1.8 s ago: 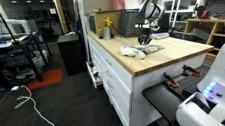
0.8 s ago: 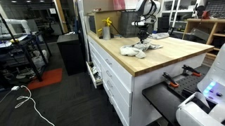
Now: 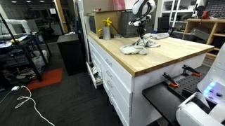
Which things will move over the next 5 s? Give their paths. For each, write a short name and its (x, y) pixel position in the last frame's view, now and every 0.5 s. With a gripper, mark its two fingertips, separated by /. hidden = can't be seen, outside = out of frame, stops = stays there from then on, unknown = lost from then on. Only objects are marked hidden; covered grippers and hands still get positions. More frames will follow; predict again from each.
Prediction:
gripper: (142, 39)/(141, 39) (142, 38)/(142, 38) (139, 42)/(135, 41) (143, 41)/(134, 39) (144, 44)/(134, 42) (145, 45)/(135, 44) (142, 46)/(135, 45) (141, 47)/(137, 46) (143, 46)/(136, 45) (141, 48)/(137, 48) (141, 47)/(141, 47)

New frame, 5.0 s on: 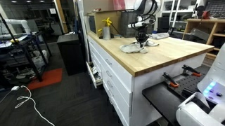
white patterned towel: (137, 47) (137, 47) (138, 48) (139, 48) (141, 47) (142, 51) (142, 54) stops
gripper: (141, 47)/(141, 47) (144, 47)/(144, 47) (142, 44)/(142, 44) (144, 42)/(144, 43) (148, 40)/(148, 40) (149, 37)/(144, 37) (146, 36)/(133, 36) (141, 40)/(131, 38) (139, 45)/(132, 41) (142, 45)/(136, 41) (143, 46)/(138, 43)

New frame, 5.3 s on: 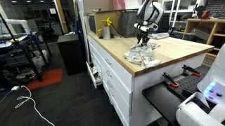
gripper: (142, 46)/(138, 44) (140, 44)/(140, 44) (135, 39)/(134, 39) (130, 36)/(128, 35) (134, 38)/(128, 36) (140, 41)/(133, 39) (138, 41)/(132, 39) (137, 44)/(133, 42) (136, 43)/(135, 43) (134, 42)/(134, 42) (134, 40)/(133, 40)

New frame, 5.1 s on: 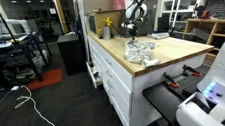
gripper: (134, 39)/(134, 39) (132, 37)/(132, 37) (129, 34)/(127, 33) (134, 40)/(128, 38) (141, 40)/(137, 39) (141, 39)/(133, 37) (144, 39)/(133, 37) (140, 44)/(132, 44) (137, 50)/(135, 50) (134, 55)/(134, 55) (131, 56)/(131, 56)

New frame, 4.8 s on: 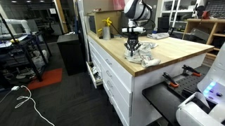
gripper: (132, 56)/(132, 56) (130, 56)/(130, 56) (125, 57)/(125, 57) (121, 56)/(121, 56) (127, 49)/(126, 49) (134, 54)/(134, 54) (133, 55)/(132, 55) (127, 55)/(127, 55) (123, 55)/(123, 55) (122, 54)/(122, 54) (129, 45)/(128, 45)

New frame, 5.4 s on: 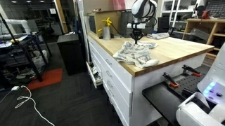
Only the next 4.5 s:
white patterned towel: (136, 54) (136, 53) (136, 52) (138, 50) (139, 49) stops
gripper: (136, 44)/(136, 44) (142, 45)/(142, 45) (143, 44)/(143, 44) (147, 42)/(147, 42) (152, 41)/(152, 41) (153, 41)/(153, 41) (151, 44)/(151, 44) stops

